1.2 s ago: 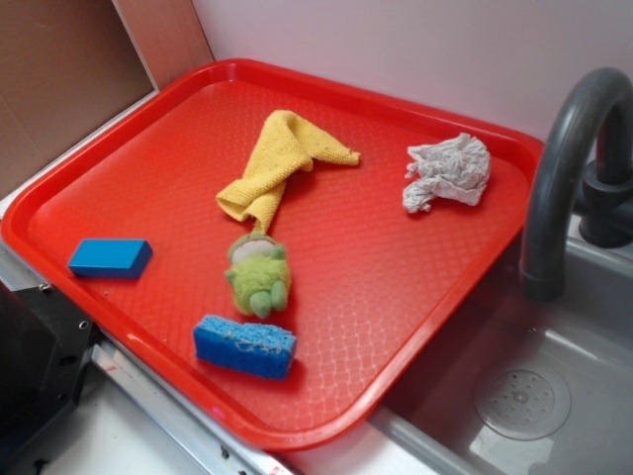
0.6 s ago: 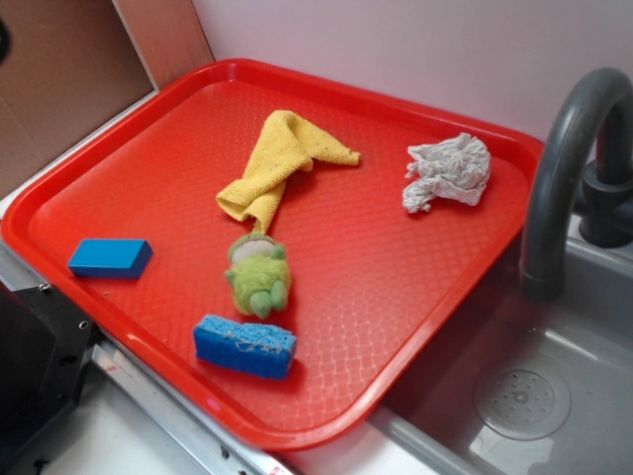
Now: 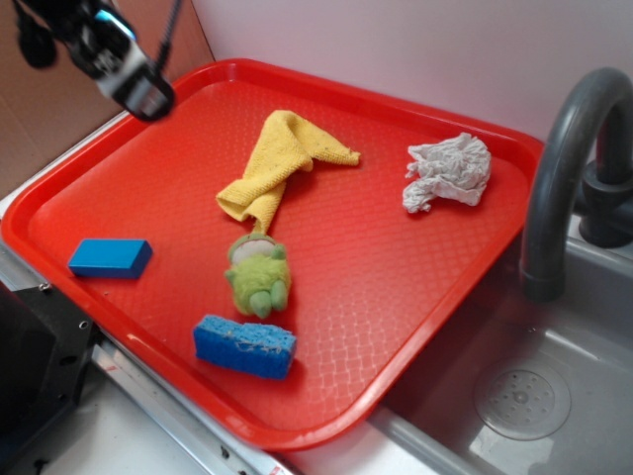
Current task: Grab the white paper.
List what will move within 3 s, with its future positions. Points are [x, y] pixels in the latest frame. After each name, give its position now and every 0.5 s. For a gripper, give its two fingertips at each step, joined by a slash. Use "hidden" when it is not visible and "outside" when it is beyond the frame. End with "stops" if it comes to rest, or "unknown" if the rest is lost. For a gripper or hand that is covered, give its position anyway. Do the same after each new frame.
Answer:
crumpled white paper: [448, 171] [448, 171] [448, 171] [456, 172] [471, 172] [405, 144] [256, 105]
robot's right gripper: [134, 56]/[167, 98] [268, 90]/[284, 140] [394, 120]/[402, 170] [453, 166]/[451, 217] [464, 182]/[465, 217] [405, 174]/[412, 192] [263, 139]/[279, 144]

